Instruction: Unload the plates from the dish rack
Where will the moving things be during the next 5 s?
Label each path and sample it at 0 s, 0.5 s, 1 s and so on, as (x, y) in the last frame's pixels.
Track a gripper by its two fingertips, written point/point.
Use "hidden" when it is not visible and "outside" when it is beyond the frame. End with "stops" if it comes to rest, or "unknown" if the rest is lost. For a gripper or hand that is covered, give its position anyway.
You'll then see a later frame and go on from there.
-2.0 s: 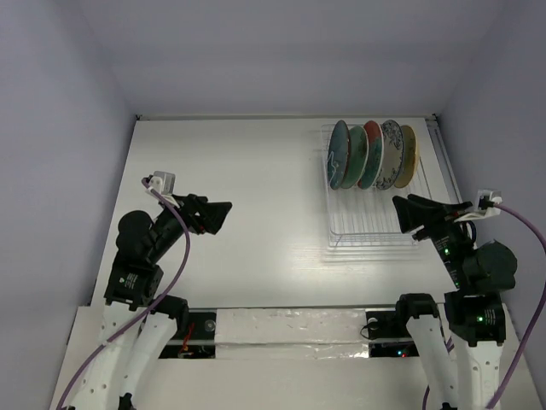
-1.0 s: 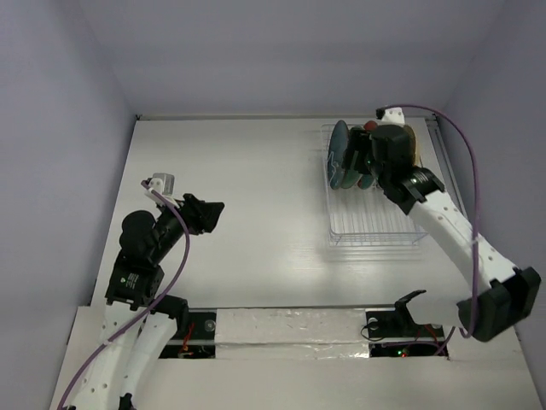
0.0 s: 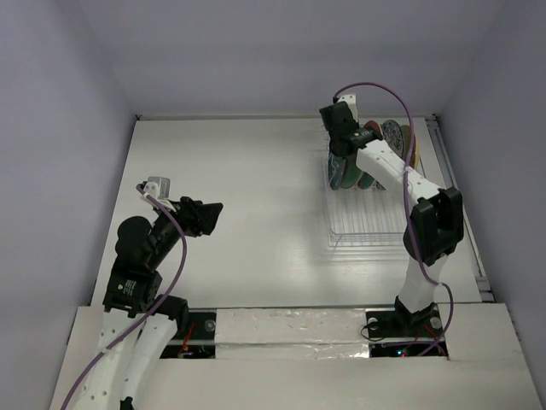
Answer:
dark teal plate: (338, 155) (315, 156) (250, 175) (222, 194) (228, 198) stops
light green flower plate: (354, 157) (352, 157) (351, 157) (351, 157) (351, 157) (351, 157) (351, 157) (351, 157) (340, 146) (293, 151) (239, 186)
right gripper: (334, 152)/(340, 153) (316, 154)/(321, 155) (263, 168)/(267, 172) (238, 188)/(242, 191) (239, 194)/(253, 199) (289, 162)/(295, 172) (354, 157)/(366, 161) (353, 160)/(362, 163) (349, 149)/(355, 153) (310, 152)/(315, 157) (255, 183)/(259, 187)

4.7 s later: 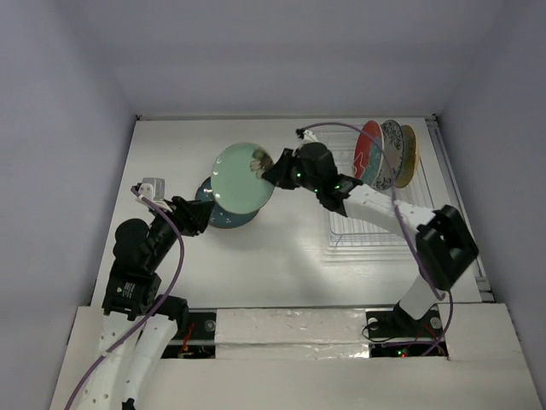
light green flower plate: (243, 178) (236, 191) (234, 199) stops
red and teal plate: (369, 155) (369, 155) (369, 155) hidden hidden (369, 156) (372, 154) (329, 147) (275, 162) (238, 191) (233, 196)
right gripper: (261, 175)/(265, 179) (251, 188)/(255, 192) (239, 195)/(253, 199) (296, 177)/(310, 181) (351, 162)/(362, 166) (368, 162)/(377, 165) (375, 160)/(380, 162) (338, 151)/(343, 156) (290, 165)/(294, 169) (252, 194)/(257, 197) (251, 195)/(268, 200)

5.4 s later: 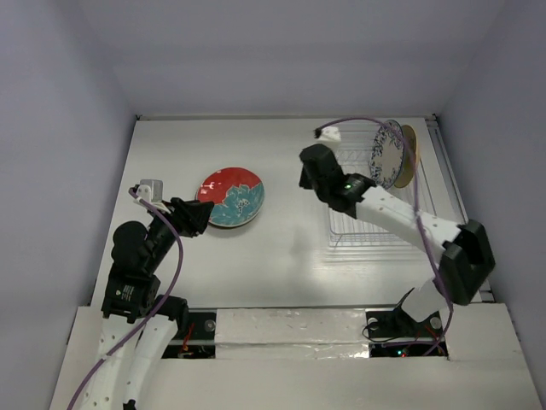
white plate with blue floral rim: (387, 155) (387, 155) (386, 154) (388, 150) (371, 137) (269, 154) (245, 178) (230, 195) stops
right gripper: (299, 184)/(309, 188) (384, 152)/(397, 159) (380, 157)/(389, 160) (385, 155)/(390, 157) (375, 149)/(379, 153) (290, 157)/(294, 162) (262, 180)/(266, 184) (244, 200)/(260, 204) (279, 203)/(293, 203) (380, 166)/(392, 171) (388, 165)/(399, 169)

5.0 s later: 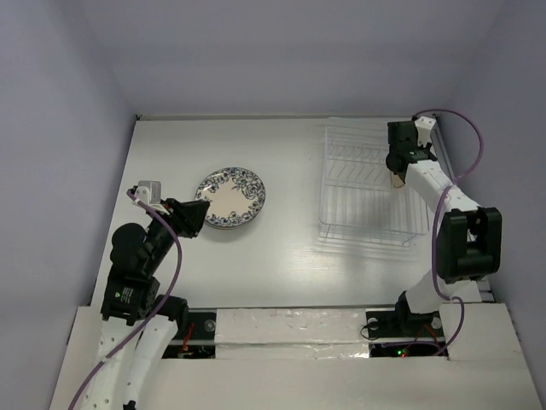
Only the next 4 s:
yellow bird plate: (404, 156) (403, 156) (401, 154) (368, 140) (244, 172) (227, 185) (227, 194) stops
right gripper: (388, 165)/(399, 169) (392, 163)/(398, 166) (392, 165)/(398, 167) (370, 163)/(375, 165) (263, 179)/(267, 182) (242, 193)/(250, 197) (236, 200)/(253, 207) (259, 199)/(268, 209) (337, 190)/(352, 193)

